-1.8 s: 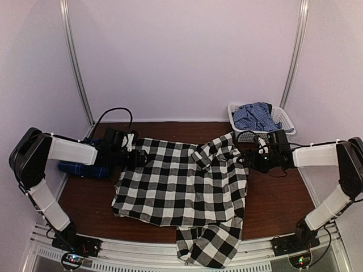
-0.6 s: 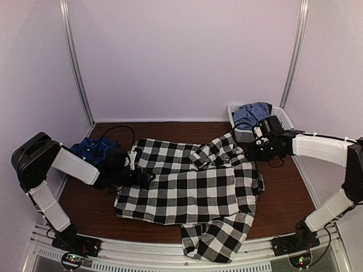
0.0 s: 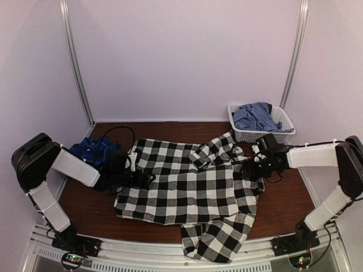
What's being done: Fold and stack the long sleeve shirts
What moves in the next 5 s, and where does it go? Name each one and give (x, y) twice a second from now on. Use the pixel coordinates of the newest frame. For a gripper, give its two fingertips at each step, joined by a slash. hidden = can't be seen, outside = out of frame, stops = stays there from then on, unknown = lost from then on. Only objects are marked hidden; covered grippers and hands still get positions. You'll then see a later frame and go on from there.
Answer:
black and white checked shirt: (195, 193) (193, 195) (193, 195) (196, 191) (199, 187) (200, 186) stops
left gripper: (155, 178)/(155, 176) (152, 183)/(152, 181) (161, 173)/(161, 171) (165, 169)/(165, 166) (167, 165)/(167, 163) (166, 164)/(166, 162) (160, 169)/(160, 166) (153, 187)/(154, 184) (147, 209)/(150, 205) (142, 221)/(146, 218) (138, 227)/(141, 225)
right gripper: (240, 174)/(240, 171) (244, 179)/(244, 177) (240, 171)/(240, 168) (237, 165)/(237, 162) (235, 160)/(235, 157) (222, 156)/(222, 153) (212, 182)/(210, 176) (224, 220)/(218, 213) (240, 228)/(234, 222) (246, 225)/(242, 221) (253, 220)/(251, 218)

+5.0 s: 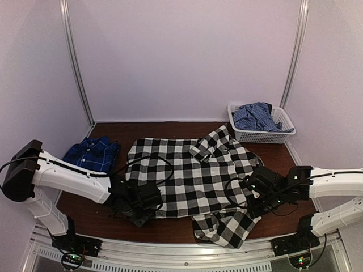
black and white checked shirt: (199, 184) (198, 181) (200, 172) (201, 171) (201, 170) stops
left gripper: (138, 227)/(140, 226) (137, 224)/(140, 223) (136, 192)/(138, 191) (139, 191)/(141, 190) (137, 187)/(139, 186) (133, 174)/(136, 173) (132, 171)/(137, 170) (137, 183)/(145, 179) (136, 183)/(141, 179) (140, 187)/(145, 181) (143, 191)/(149, 183)
right gripper: (254, 219)/(251, 218) (253, 210)/(251, 209) (248, 176)/(246, 175) (236, 173)/(234, 171) (232, 167)/(230, 166) (232, 162)/(229, 161) (235, 164)/(229, 161) (248, 169)/(244, 164) (247, 177)/(243, 171) (247, 182)/(244, 176) (247, 187)/(245, 181)

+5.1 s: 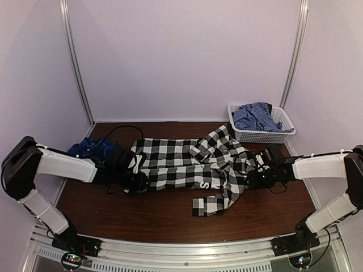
black and white checked shirt: (202, 168) (200, 168) (198, 169) (195, 170) (195, 170) (195, 170) (192, 168) stops
left gripper: (144, 192)/(150, 183) (156, 194)/(160, 187) (170, 193)/(174, 188) (184, 193)/(187, 189) (210, 217)/(225, 211) (211, 221)/(229, 215) (219, 182)/(224, 178) (222, 141)/(222, 139) (221, 125)/(221, 123) (221, 132)/(221, 130) (221, 140)/(221, 138)
right gripper: (247, 188)/(246, 182) (247, 186)/(246, 181) (246, 184)/(245, 180) (245, 182)/(244, 178) (248, 178)/(248, 175) (249, 176)/(249, 174) (249, 173)/(249, 170) (249, 171)/(249, 169) (247, 170)/(247, 167) (239, 162)/(238, 158) (231, 153)/(230, 149)

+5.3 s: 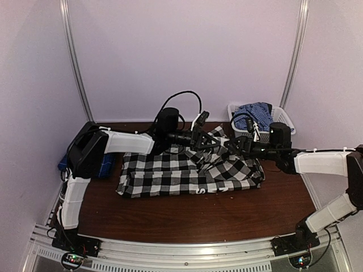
left gripper: (221, 145)/(221, 143) (220, 146)/(220, 143) (213, 157)/(212, 154) (214, 159)/(214, 155) (221, 159)/(221, 155) (227, 159)/(227, 155) (223, 154)/(223, 151) (214, 145)/(213, 143) (211, 135)/(210, 133) (207, 126)/(207, 124) (207, 148)/(207, 146)
right gripper: (225, 147)/(224, 143) (229, 144)/(228, 141) (230, 140)/(231, 138) (231, 134)/(232, 132) (232, 133)/(232, 131) (232, 133)/(233, 130) (230, 136)/(230, 134) (228, 130)/(229, 128) (221, 130)/(221, 126) (228, 137)/(228, 133) (234, 144)/(234, 140)

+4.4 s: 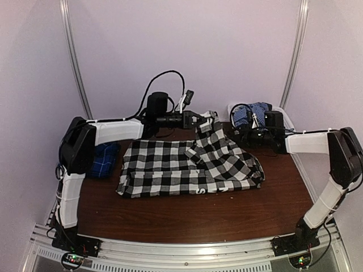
left gripper: (207, 121)/(207, 118) (207, 143)/(207, 140) (192, 175)/(193, 172) (178, 183)/(180, 181) (169, 185)/(171, 183) (164, 190)/(166, 186) (166, 192)/(168, 187) (164, 193)/(166, 189) (153, 184)/(155, 181) (149, 182)/(150, 179) (147, 183)/(148, 181)
right gripper: (227, 135)/(227, 131) (233, 142)/(233, 138) (236, 146)/(236, 142) (238, 149)/(238, 146) (238, 152)/(238, 149) (237, 155)/(237, 151) (237, 157)/(237, 153) stops

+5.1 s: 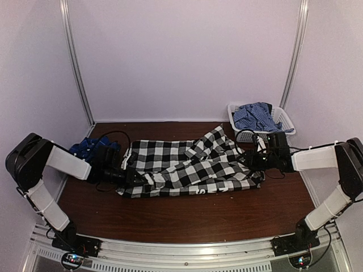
black and white checked shirt: (191, 167) (191, 167) (191, 167) (191, 167) (191, 167) (191, 167) (191, 167) (191, 167) (191, 168) (191, 171) (191, 180)
left gripper: (146, 183)/(147, 181) (142, 181)/(144, 179) (142, 180)/(143, 178) (141, 179)/(143, 177) (140, 180)/(141, 178) (139, 180)/(140, 178) (139, 183)/(140, 179) (137, 172)/(137, 167) (141, 172)/(141, 168) (148, 183)/(149, 181) (144, 197)/(146, 195)
right gripper: (237, 160)/(237, 156) (238, 161)/(238, 158) (237, 164)/(237, 161) (235, 167)/(235, 164) (234, 169)/(234, 166) (233, 172)/(233, 168) (234, 174)/(233, 170) (235, 171)/(235, 167) (236, 172)/(236, 169) (236, 179)/(236, 176) (238, 194)/(238, 191)

